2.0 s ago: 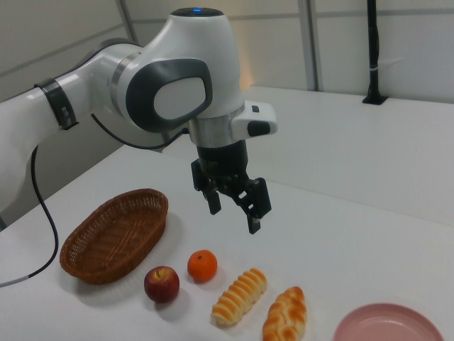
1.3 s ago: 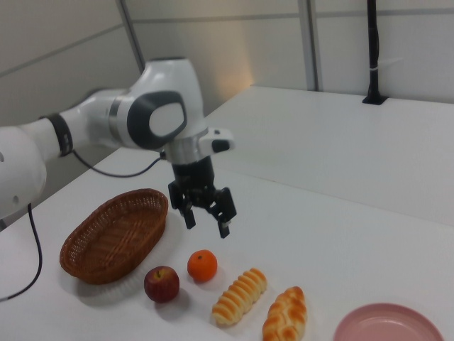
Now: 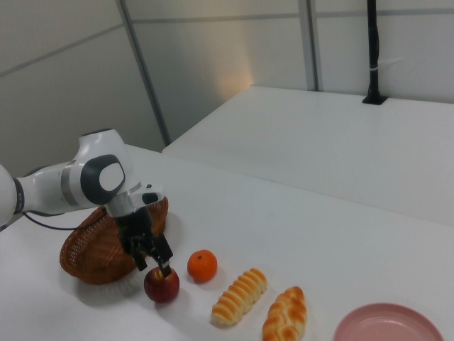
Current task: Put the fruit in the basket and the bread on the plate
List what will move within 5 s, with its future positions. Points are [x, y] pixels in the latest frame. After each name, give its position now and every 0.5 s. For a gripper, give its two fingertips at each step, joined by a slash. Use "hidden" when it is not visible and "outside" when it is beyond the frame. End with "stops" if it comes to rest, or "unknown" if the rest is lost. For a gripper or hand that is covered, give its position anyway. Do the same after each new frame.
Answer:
red apple: [162, 284] [155, 266] [149, 247] [142, 229] [132, 232] [123, 235] [121, 234] [120, 233] [118, 232] hidden hidden
ridged bread roll: [239, 297] [239, 297] [239, 297] [239, 297] [239, 297] [239, 297] [239, 297] [239, 297] [239, 297] [272, 299] [305, 301]
gripper: [167, 274]/[144, 268] [176, 292]/[153, 288] [182, 289]/[162, 285] [160, 241]/[141, 237] [114, 238]/[96, 235] [119, 239]/[101, 235] [202, 247]/[178, 244] [249, 276]/[222, 268] [255, 300]/[230, 289] [253, 301]/[239, 295] [282, 276]/[275, 271]

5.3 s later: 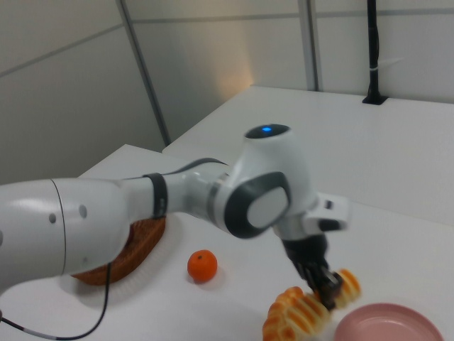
orange: [202, 266] [202, 266] [202, 266] [202, 266] [202, 266] [202, 266] [202, 265] [201, 263] [185, 247] [159, 224] [139, 220]
ridged bread roll: [323, 303] [368, 322] [386, 330] stops
gripper: [331, 308]/[323, 301] outside outside/[366, 322] [363, 332]/[331, 309] [259, 274]/[231, 263] [208, 261]/[185, 252] [203, 272]/[181, 263] [204, 268]/[184, 259] [219, 266]/[202, 259] [188, 230]/[172, 223] [124, 225]/[108, 219]

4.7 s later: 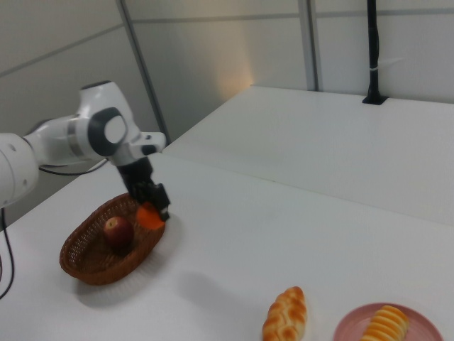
orange: [150, 215] [132, 223] [114, 230] [96, 238] hidden hidden hidden hidden hidden hidden hidden
braided bread: [285, 318] [285, 318] [285, 318] [285, 318] [285, 318] [285, 318] [289, 317] [295, 314] [308, 313] [321, 313] [326, 313]
gripper: [166, 219]/[149, 212] [107, 234]/[92, 229] [127, 232]/[113, 224] [226, 251]/[203, 245] [271, 290]/[240, 284] [306, 319]/[269, 310] [305, 331]/[269, 325] [306, 306]/[291, 300] [361, 314]/[360, 314] [358, 303]/[342, 293] [329, 300]/[300, 281]

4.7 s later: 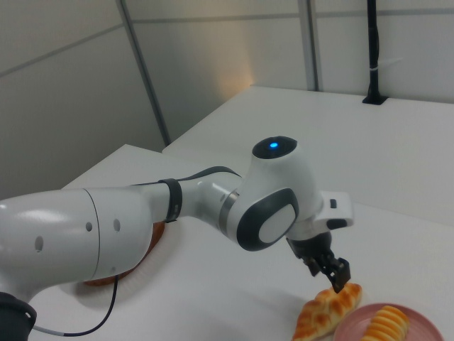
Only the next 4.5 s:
ridged bread roll: [384, 328] [384, 328] [384, 328] [389, 330] [396, 331] [403, 332] [409, 333] [415, 335] [420, 336] [420, 336]
braided bread: [326, 313] [326, 313] [326, 313] [329, 313] [349, 316] [369, 319] [386, 321] [391, 323] [396, 324] [396, 324]
pink plate: [389, 332] [389, 332] [389, 332] [392, 334] [396, 335] [399, 336] [404, 337] [410, 338] [414, 339] [414, 339]
gripper: [339, 289]/[318, 274] [323, 311]/[293, 292] [323, 321]/[293, 303] [329, 322]/[314, 313] [330, 292]/[325, 289] [364, 315]/[358, 311] [378, 338]/[362, 329] [397, 337]/[360, 316] [393, 316]/[356, 293] [276, 261]/[246, 242]

